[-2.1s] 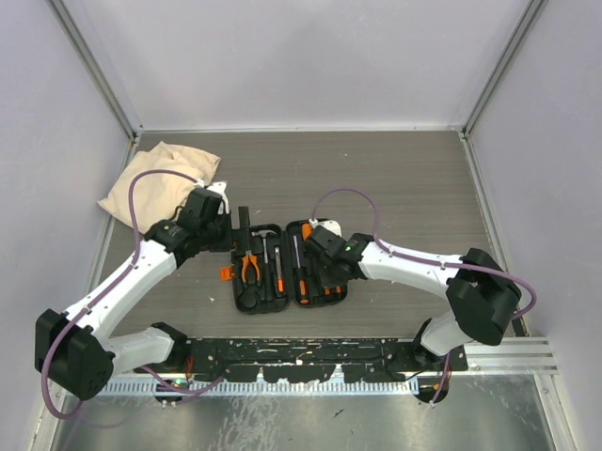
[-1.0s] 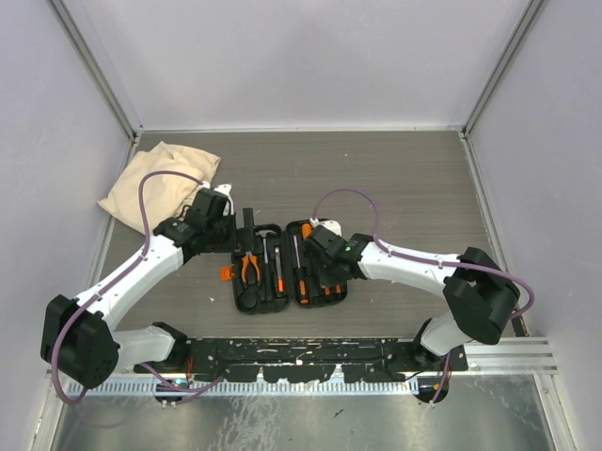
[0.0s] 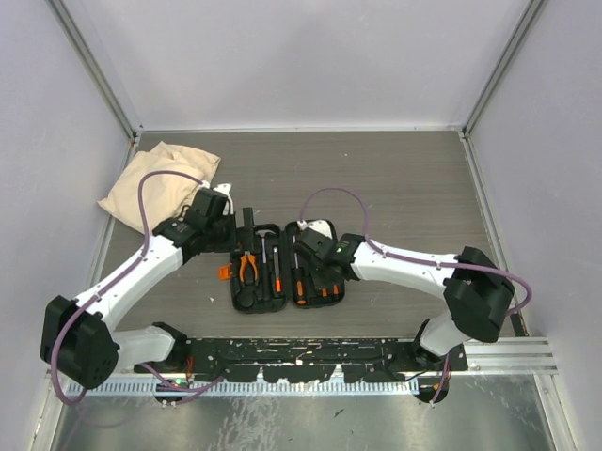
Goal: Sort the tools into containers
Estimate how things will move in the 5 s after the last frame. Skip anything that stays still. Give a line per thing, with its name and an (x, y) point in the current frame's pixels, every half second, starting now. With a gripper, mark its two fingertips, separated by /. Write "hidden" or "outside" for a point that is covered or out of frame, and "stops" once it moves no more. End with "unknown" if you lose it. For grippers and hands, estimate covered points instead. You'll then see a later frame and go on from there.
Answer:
black tool case with orange latch: (287, 266) (287, 266) (287, 266) (287, 266) (288, 266) (303, 264) (304, 264) (306, 263) (309, 260) stops
robot's left gripper: (226, 245)/(257, 243) (206, 236)/(239, 231) (206, 269)/(236, 261) (222, 267)/(246, 260) (231, 269)/(252, 263) (247, 269)/(265, 265) (250, 267)/(268, 263) (250, 266)/(267, 263) (253, 266)/(269, 262) (258, 267)/(266, 264) (258, 269)/(266, 265)
robot's right gripper: (321, 282)/(325, 281) (336, 237)/(351, 236) (347, 249)/(364, 249) (337, 260)/(353, 259) (339, 259)/(355, 260) (346, 258)/(361, 262) (346, 257)/(358, 261) (346, 256)/(355, 259) (347, 252)/(357, 255) (348, 238)/(358, 240) (339, 232)/(349, 233)

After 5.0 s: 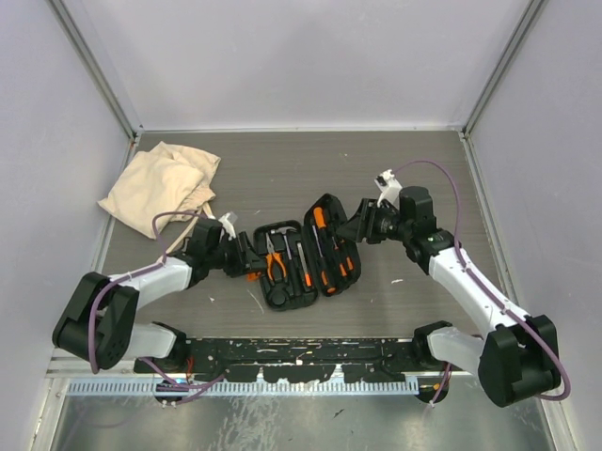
black tool case with orange latch: (307, 256) (298, 256) (293, 257) (289, 259) (287, 262) stops
robot's left gripper: (258, 269)/(267, 265) (259, 256)/(274, 251) (241, 248)/(260, 245) (223, 260)/(246, 254) (222, 266)/(247, 258) (228, 270)/(252, 258) (232, 268)/(254, 254) (235, 275)/(257, 260) (239, 271)/(259, 255) (243, 273)/(261, 259) (243, 273)/(262, 259)
robot's right gripper: (336, 232)/(346, 232) (317, 236)/(327, 234) (295, 241)/(304, 238) (279, 246)/(288, 243) (291, 246)/(305, 244) (296, 257)/(319, 255) (289, 256)/(312, 254) (287, 258)/(309, 256) stops

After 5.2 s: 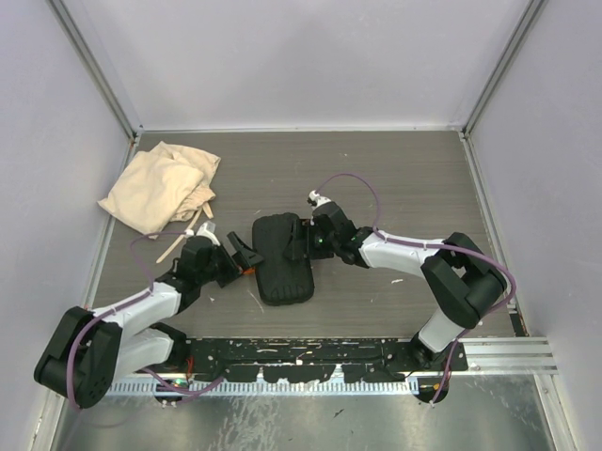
robot's left gripper: (244, 272)/(263, 257) (240, 272)/(260, 262) (241, 269)/(260, 261) (248, 266)/(265, 259) (248, 268)/(267, 261) (250, 266)/(269, 260) (253, 262)/(275, 253) (252, 261)/(273, 253) (247, 262)/(268, 255) (244, 261)/(266, 256) (241, 263)/(265, 257)

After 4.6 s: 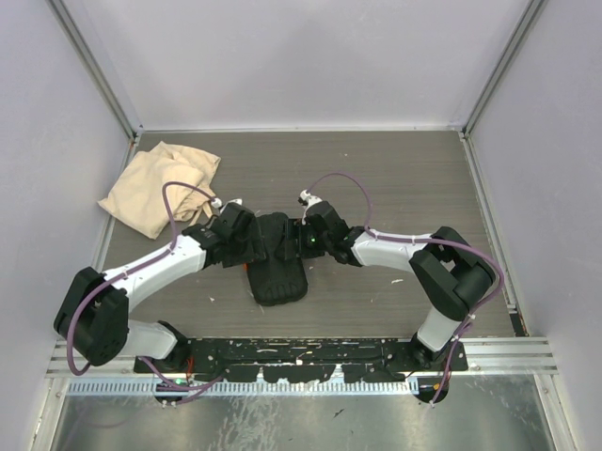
black tool case with orange latch: (276, 259) (273, 260) (270, 261) (268, 262) (267, 263) (266, 263) (265, 263) (279, 260) (297, 257) stops
robot's left gripper: (243, 261)/(265, 256) (238, 267)/(263, 259) (235, 266)/(259, 255) (233, 265)/(250, 254) (231, 269)/(243, 262) (229, 270)/(240, 262) (227, 273)/(240, 264) (246, 264)/(259, 255) (272, 257)/(286, 250) (263, 258)/(284, 249) (261, 262)/(277, 254)
robot's right gripper: (276, 255)/(297, 253) (274, 257)/(294, 254) (272, 258)/(293, 255) (272, 258)/(292, 255) (270, 259)/(290, 256) (269, 260)/(288, 257) (270, 259)/(289, 257) (284, 256)/(303, 256) (308, 251)/(326, 253) stops

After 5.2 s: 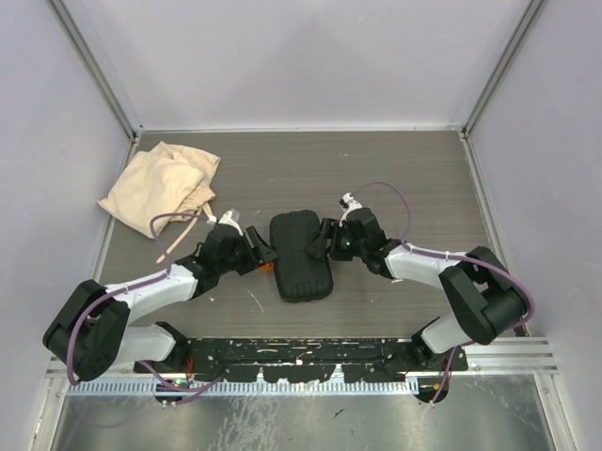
robot's left gripper: (262, 261)/(277, 254) (250, 271)/(272, 258) (260, 266)/(281, 253) (261, 265)/(278, 254) (260, 264)/(274, 254) (260, 263)/(271, 256) (261, 260)/(270, 254) (266, 260)/(274, 255) stops

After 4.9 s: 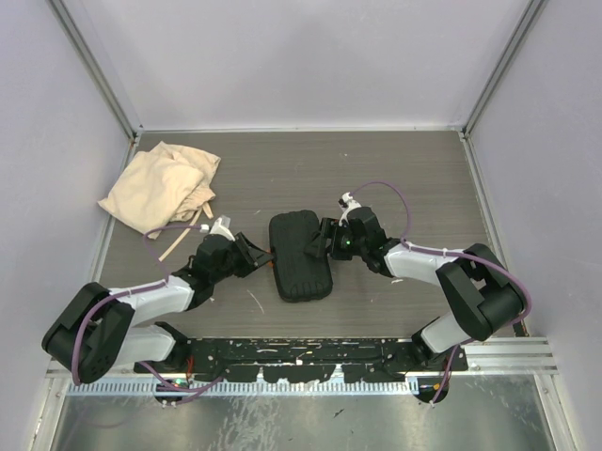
robot's left gripper: (266, 258)/(271, 255) (264, 263)/(269, 260) (264, 262)/(267, 261) (260, 261)/(262, 260) (260, 261)/(263, 259) (262, 260)/(266, 258) (264, 258)/(269, 255) (265, 258)/(270, 255) (265, 258)/(270, 255) (267, 250)/(273, 247) (265, 248)/(278, 241)

